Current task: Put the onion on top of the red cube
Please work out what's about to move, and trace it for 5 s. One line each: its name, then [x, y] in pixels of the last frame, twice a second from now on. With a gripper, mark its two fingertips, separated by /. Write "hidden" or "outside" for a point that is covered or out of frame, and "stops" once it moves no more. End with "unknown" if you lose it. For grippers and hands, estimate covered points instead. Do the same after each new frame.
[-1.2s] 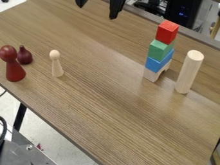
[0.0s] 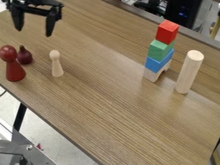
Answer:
dark purple toy onion: [24, 56] [24, 56] [24, 56] [24, 56] [22, 57] [23, 50] [34, 13] [78, 0] [122, 2] [150, 4] [159, 5]
black robot gripper: [19, 31]/[48, 37] [4, 40]/[32, 44] [2, 49]/[30, 50] [6, 55]/[32, 55] [9, 58]/[31, 59] [13, 53]/[33, 55] [23, 16]/[44, 17] outside [129, 1]/[146, 10] [140, 3]/[158, 12] [149, 5]/[167, 14]

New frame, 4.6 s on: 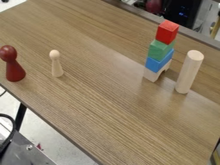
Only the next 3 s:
dark purple toy onion: [154, 4] [160, 6] [165, 11] [168, 16] [169, 16] stops
black robot gripper: [144, 4]/[162, 13] [150, 5]/[168, 15] [155, 11]/[172, 20] [158, 16]/[175, 26] [158, 16]/[176, 27] stops

